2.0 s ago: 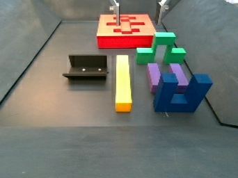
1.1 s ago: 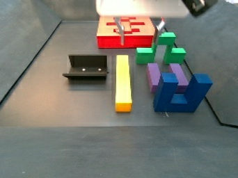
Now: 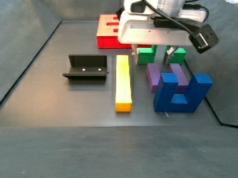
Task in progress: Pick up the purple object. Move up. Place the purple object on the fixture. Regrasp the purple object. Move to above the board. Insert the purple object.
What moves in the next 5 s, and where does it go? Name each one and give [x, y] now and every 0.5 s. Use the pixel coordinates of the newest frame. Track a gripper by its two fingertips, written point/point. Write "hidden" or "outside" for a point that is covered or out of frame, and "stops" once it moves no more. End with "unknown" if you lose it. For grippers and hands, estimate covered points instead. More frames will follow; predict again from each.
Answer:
purple U-shaped block: [169, 78] [169, 78] [169, 78] [169, 78] [168, 78] [167, 77] [168, 78] [172, 67] [163, 54] [147, 36] [131, 27]
gripper: [136, 62]/[162, 63] [138, 66]/[163, 67] [138, 70]/[163, 71] [138, 71]/[163, 71] [145, 71]/[157, 72] [145, 70]/[156, 70] [145, 70]/[156, 70] [147, 59]/[159, 60] [138, 50]/[151, 51] [120, 29]/[134, 28] [107, 20]/[121, 20]

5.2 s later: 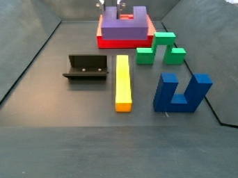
purple U-shaped block: [125, 23] [116, 20] [108, 25] [99, 34] [90, 43] [84, 50] [79, 55] [81, 56] [84, 57] [86, 58] [86, 58]
gripper: [104, 18]/[117, 18] [96, 12]/[110, 12] [89, 14]/[102, 15] [80, 24]/[93, 25] [71, 31]/[84, 32] [66, 41]/[78, 42] [63, 46]/[75, 47] [65, 46]/[77, 47] [67, 46]/[79, 47] [59, 45]/[85, 47] [55, 44]/[82, 46]

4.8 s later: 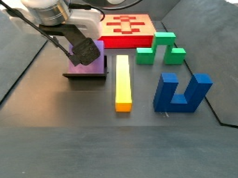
gripper: [56, 44]/[83, 47] [55, 42]/[82, 43] [53, 41]/[81, 40] [46, 42]/[74, 40] [41, 47]/[70, 47] [40, 50]/[69, 51] [45, 45]/[74, 45] [49, 40]/[77, 40] [53, 41]/[80, 42] [57, 47]/[84, 48] [60, 52]/[87, 53]

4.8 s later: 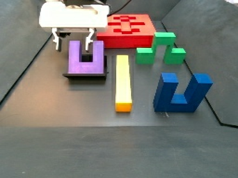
purple U-shaped block: [86, 58] [86, 58] [87, 57] [87, 52] [86, 47] [81, 27] [75, 1] hidden hidden hidden hidden
gripper: [59, 51]/[86, 51] [66, 53]/[83, 53] [70, 53]/[82, 53] [68, 53]/[80, 53] [71, 53]/[82, 53] [61, 17]/[75, 17] outside outside outside outside outside

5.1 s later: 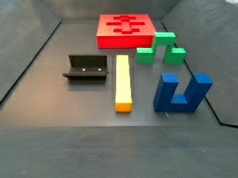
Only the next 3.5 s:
purple U-shaped block: hidden [122, 1] [119, 2] [120, 5] [122, 8] [125, 8] [125, 9] [126, 11]
gripper: outside outside outside outside [109, 0]/[117, 0] [112, 0]/[120, 1] [111, 1]/[119, 1] [112, 2]/[121, 3]

